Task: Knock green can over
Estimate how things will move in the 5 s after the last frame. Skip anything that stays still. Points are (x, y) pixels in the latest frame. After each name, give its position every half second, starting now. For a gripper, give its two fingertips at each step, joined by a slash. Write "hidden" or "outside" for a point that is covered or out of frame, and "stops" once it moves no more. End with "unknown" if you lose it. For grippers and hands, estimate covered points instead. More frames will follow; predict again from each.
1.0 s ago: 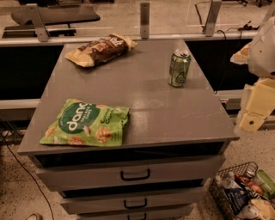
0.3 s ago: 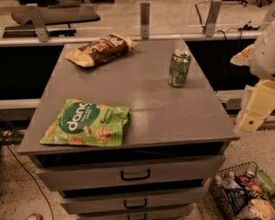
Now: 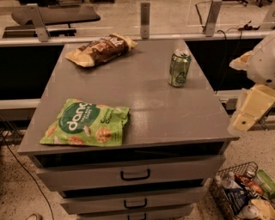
green soda can: (180, 68) (180, 68) (180, 68) (180, 68) (180, 68) (177, 68) (168, 67) (146, 73) (142, 72) (142, 74) (143, 71)
robot gripper: (232, 131)/(231, 65) (214, 120)/(222, 64) (196, 107)/(211, 61) (185, 98)/(204, 57) (174, 90)/(196, 54) (163, 84)/(184, 51) (148, 75)/(170, 45) (131, 69)/(155, 41) (128, 70)/(153, 42) (145, 78)/(168, 46) (165, 84)/(183, 48)

